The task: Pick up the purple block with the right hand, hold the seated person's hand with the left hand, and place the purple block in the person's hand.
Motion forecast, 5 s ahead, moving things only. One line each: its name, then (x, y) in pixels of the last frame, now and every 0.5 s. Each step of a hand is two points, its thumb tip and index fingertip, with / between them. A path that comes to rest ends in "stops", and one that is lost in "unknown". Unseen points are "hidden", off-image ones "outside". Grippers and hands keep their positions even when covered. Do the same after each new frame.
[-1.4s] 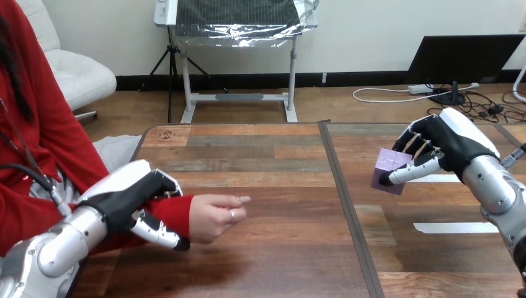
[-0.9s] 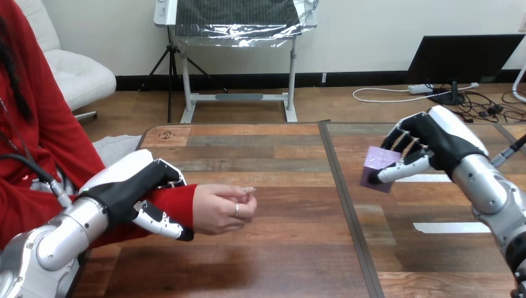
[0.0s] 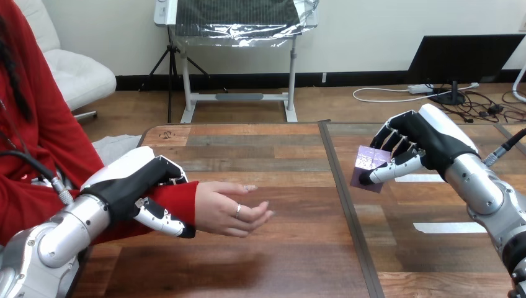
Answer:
purple block: (370, 169) (366, 173) (349, 172) (333, 172) (321, 165) (310, 161) (301, 159) (300, 156) (302, 153) (304, 149) (304, 144)
left robot hand: (193, 233)/(187, 184) (198, 233)/(191, 183) (208, 224)/(199, 175) (218, 215)/(207, 166) (227, 206)/(217, 157) (236, 197)/(224, 149) (244, 190)/(232, 142) (251, 187)/(238, 139) (256, 186)/(243, 138) (261, 184)/(248, 134) (269, 178)/(258, 129)
right robot hand: (360, 178)/(371, 147) (356, 182)/(366, 151) (341, 183)/(349, 151) (326, 183)/(332, 151) (314, 177)/(320, 144) (302, 176)/(307, 141) (296, 175)/(298, 137) (295, 173)/(295, 136) (297, 170)/(296, 135) (299, 165)/(299, 130) (298, 157)/(299, 124)
person's hand: (256, 188)/(268, 204) (259, 180)/(284, 213) (267, 166)/(295, 209) (274, 152)/(307, 205) (282, 142)/(316, 198) (290, 134)/(324, 193) (303, 135)/(330, 193) (310, 138)/(333, 191) (312, 140)/(335, 187) (316, 134)/(340, 182) (317, 128)/(348, 178)

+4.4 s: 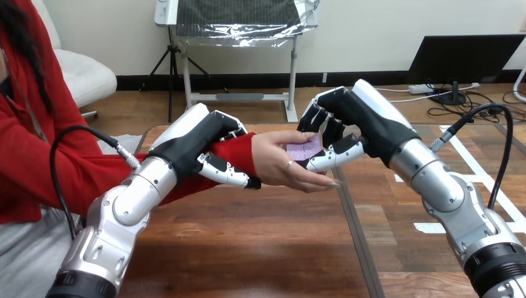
purple block: (304, 150) (304, 144) (305, 141) (304, 139) (301, 138) (301, 139) (301, 147) (296, 152) (290, 158) (260, 187) (202, 204)
left robot hand: (260, 184)/(247, 135) (266, 180)/(256, 130) (280, 169)/(267, 123) (292, 158)/(280, 116) (293, 145)/(290, 114) (292, 142)/(291, 112) (293, 140)/(290, 104) (287, 143)/(281, 97) (274, 160)/(264, 108) (256, 183)/(251, 132) (231, 202)/(243, 151)
right robot hand: (299, 166)/(298, 132) (298, 158)/(299, 124) (298, 153)/(298, 122) (299, 149)/(297, 119) (301, 146)/(297, 118) (298, 141)/(296, 117) (290, 122)/(293, 116) (291, 121)/(293, 119) (292, 129)/(292, 132) (296, 135)/(293, 139) (323, 133)/(302, 130)
person's hand: (316, 135)/(339, 183) (317, 128)/(348, 179) (316, 127)/(349, 174) (315, 125)/(350, 165) (314, 125)/(345, 145) (310, 124)/(339, 139) (303, 127)/(338, 153) (304, 135)/(338, 167) (302, 143)/(333, 173) (271, 175)/(290, 195) (210, 191)/(224, 210)

